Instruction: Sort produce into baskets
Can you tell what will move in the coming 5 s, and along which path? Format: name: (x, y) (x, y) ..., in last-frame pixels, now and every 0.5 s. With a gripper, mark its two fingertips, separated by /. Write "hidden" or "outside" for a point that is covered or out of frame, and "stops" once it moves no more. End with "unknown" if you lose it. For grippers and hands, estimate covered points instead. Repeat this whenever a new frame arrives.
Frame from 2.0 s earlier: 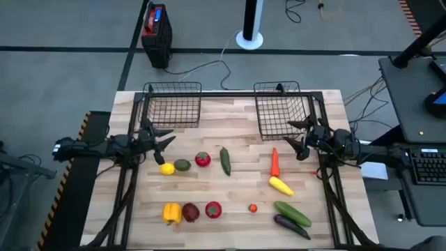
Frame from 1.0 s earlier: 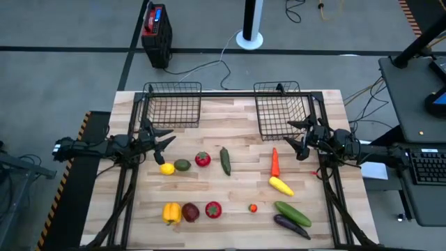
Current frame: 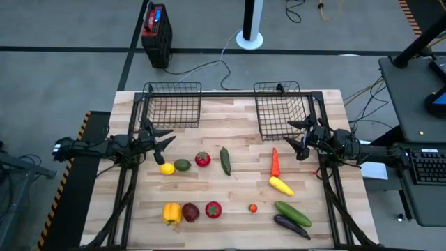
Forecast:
robot's left gripper: (174, 131)/(176, 136) (174, 131)/(176, 136) (173, 129)/(175, 133) (173, 130)/(174, 132) (173, 130)/(174, 132) (173, 134)/(172, 138) (181, 138)/(182, 144) (185, 144)/(185, 150) (179, 149)/(179, 155) (179, 143)/(180, 149) (181, 143)/(182, 149)
robot's right gripper: (281, 139)/(284, 125) (281, 137)/(285, 124) (285, 133)/(285, 124) (285, 127)/(287, 120) (283, 129)/(284, 121) (267, 129)/(271, 120) (255, 134)/(262, 125) (239, 157)/(247, 146) (229, 166)/(237, 154) (225, 164)/(235, 153) (223, 166)/(233, 155)

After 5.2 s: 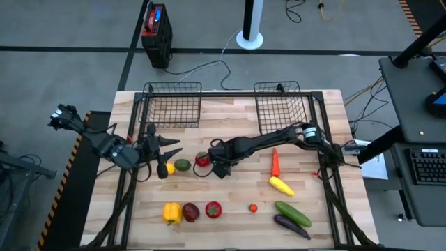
dark green zucchini: hidden hidden hidden hidden hidden (199, 121) (193, 115) (188, 108) (189, 110) (189, 112) (188, 116)
robot's left gripper: (181, 142)/(183, 148) (183, 144)/(185, 150) (183, 143)/(185, 149) (184, 144)/(186, 149) (184, 144)/(186, 150) (180, 141)/(182, 147) (180, 140)/(182, 147) (177, 134)/(179, 140) stops
robot's right gripper: (223, 167)/(233, 157) (225, 168)/(233, 161) (229, 165)/(232, 162) (228, 155)/(230, 152) (213, 138)/(214, 134) (195, 114)/(197, 110) (187, 111)/(189, 108) (186, 114)/(188, 110) (187, 116)/(188, 113) (188, 114)/(190, 110) (188, 115)/(191, 110)

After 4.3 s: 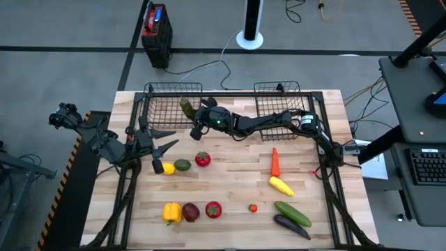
dark green zucchini: (190, 111) (188, 115) (187, 118) (183, 119) stops
robot's left gripper: (177, 133)/(179, 140) (177, 133)/(179, 140) (177, 134)/(179, 140) (177, 134)/(179, 140) (177, 135)/(179, 141) (188, 150)/(190, 156) (201, 160)/(204, 166) (206, 162)/(208, 168) (204, 164)/(206, 170) (202, 161)/(206, 170) (199, 151)/(208, 169)
robot's right gripper: (187, 114)/(189, 111) (188, 114)/(191, 110) (188, 115)/(191, 109) (188, 115)/(191, 110) (200, 117)/(202, 111) (229, 143)/(230, 137) (233, 168)/(234, 162) (241, 167)/(242, 160) (256, 158)/(258, 151) (260, 156)/(262, 150) (259, 156)/(262, 149)

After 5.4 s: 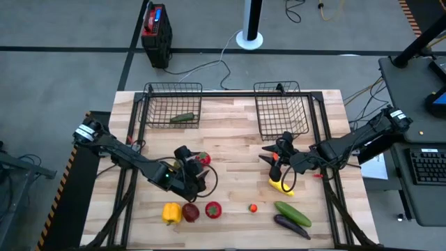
red tomato: (203, 159) (203, 159) (203, 159) (203, 159) (203, 159) (203, 160) (210, 160) (218, 172) (217, 177) (217, 180) (218, 181)
robot's left gripper: (201, 153)/(209, 169) (198, 153)/(205, 169) (199, 150)/(205, 165) (199, 150)/(206, 164) (200, 151)/(207, 165) (202, 152)/(208, 165) (211, 153)/(216, 166) (221, 166)/(220, 181) (221, 171)/(218, 186) stops
robot's right gripper: (259, 155)/(261, 149) (259, 154)/(262, 148) (259, 153)/(262, 147) (259, 152)/(262, 145) (259, 152)/(262, 145) (259, 152)/(262, 145) (259, 152)/(262, 146) (243, 173)/(243, 166) (229, 182)/(227, 174) (225, 187)/(221, 175) (222, 188)/(217, 178)

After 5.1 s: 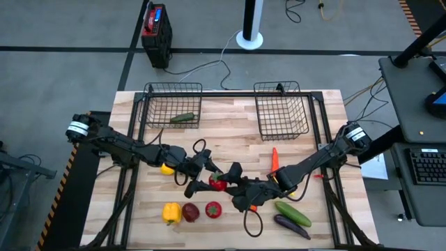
red tomato: (218, 181) (219, 176) (220, 171) hidden hidden hidden hidden (282, 107) (280, 113) (276, 119) (277, 118)
robot's left gripper: (223, 174)/(218, 189) (223, 172)/(219, 187) (222, 169)/(217, 186) (208, 146)/(210, 163) (205, 144)/(208, 160) stops
robot's right gripper: (222, 188)/(217, 178) (221, 185)/(217, 176) (222, 180)/(218, 171) (231, 150)/(232, 140) (265, 98)/(274, 89) (277, 107)/(286, 101) (279, 109)/(286, 102) (277, 110)/(284, 102) (276, 111)/(285, 103) (274, 109)/(282, 101) (269, 114)/(275, 108)

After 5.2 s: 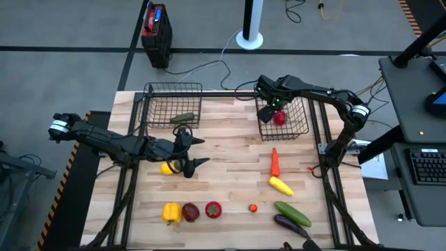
robot's left gripper: (205, 142)/(209, 158) (205, 142)/(209, 158) (205, 142)/(209, 158) (205, 146)/(209, 161) (204, 154)/(207, 171) (198, 157)/(200, 173) (188, 161)/(190, 178) (185, 158)/(186, 174) (182, 155)/(184, 171) stops
robot's right gripper: (270, 113)/(274, 109) (277, 112)/(277, 112) (276, 114)/(276, 114) (273, 110)/(273, 110) (270, 113)/(270, 113) (256, 139)/(256, 139) (251, 157)/(251, 157) stops

